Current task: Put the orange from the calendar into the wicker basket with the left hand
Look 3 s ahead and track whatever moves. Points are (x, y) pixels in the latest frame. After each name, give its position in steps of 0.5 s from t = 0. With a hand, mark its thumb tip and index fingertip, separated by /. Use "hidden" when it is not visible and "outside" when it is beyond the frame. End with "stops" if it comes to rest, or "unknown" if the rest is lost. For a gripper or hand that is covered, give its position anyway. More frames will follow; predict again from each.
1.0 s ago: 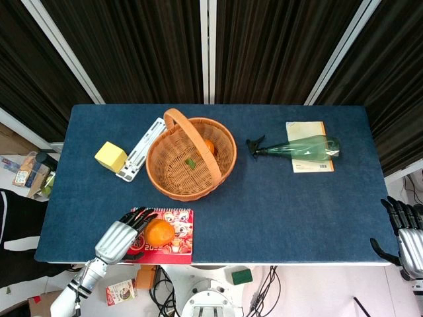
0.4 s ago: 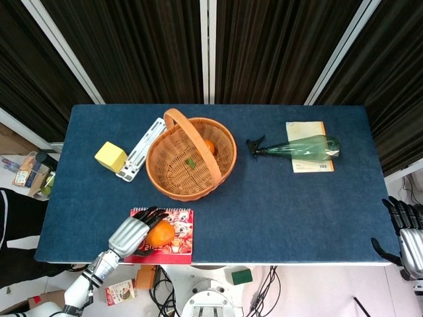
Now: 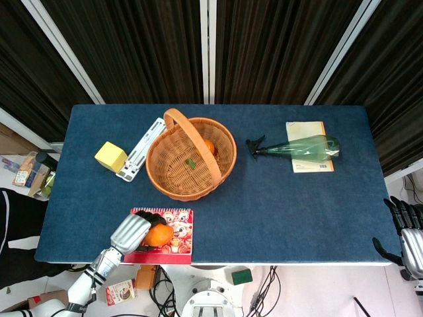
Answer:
large orange: (158, 234) (139, 219) (157, 177) (178, 165) (187, 161) (186, 156) (186, 156)
left robot hand: (155, 248)/(166, 224) (138, 234)/(147, 205) (155, 191)/(164, 164) (176, 177)/(186, 151) (185, 176)/(195, 145) (164, 187)/(171, 148) (94, 221)/(95, 181)

